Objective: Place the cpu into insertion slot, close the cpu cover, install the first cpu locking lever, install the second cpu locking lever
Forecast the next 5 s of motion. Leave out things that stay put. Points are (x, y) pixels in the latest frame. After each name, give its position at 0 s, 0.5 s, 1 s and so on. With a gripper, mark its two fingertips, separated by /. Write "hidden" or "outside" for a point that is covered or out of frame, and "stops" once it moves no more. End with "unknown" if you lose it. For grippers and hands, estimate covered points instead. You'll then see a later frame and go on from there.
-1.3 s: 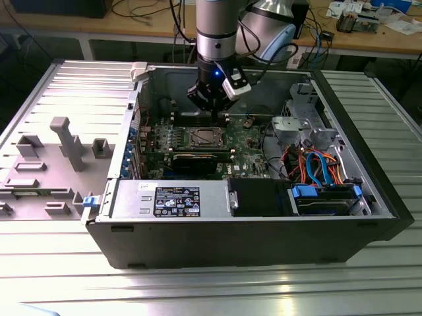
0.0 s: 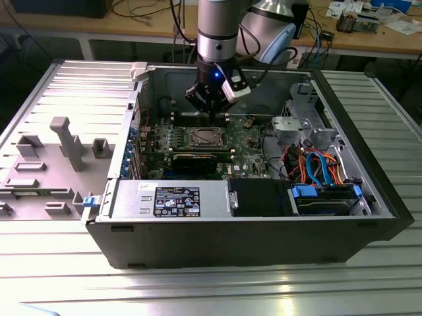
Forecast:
gripper: (211, 123)/(211, 123) (211, 125)/(211, 125) (211, 127)/(211, 127) (212, 129)/(211, 129) (212, 133)/(212, 133) (212, 136)/(212, 136) stops

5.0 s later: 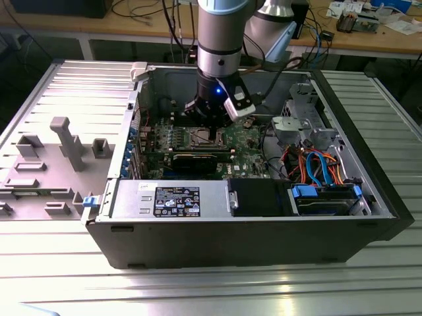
gripper: (212, 138)/(212, 138) (212, 139)/(212, 139) (212, 139)/(212, 139) (212, 139)/(212, 139) (211, 139)/(211, 139) (210, 140)/(210, 140) (206, 140)/(206, 140) (203, 142)/(203, 142) (199, 144)/(199, 144) stops

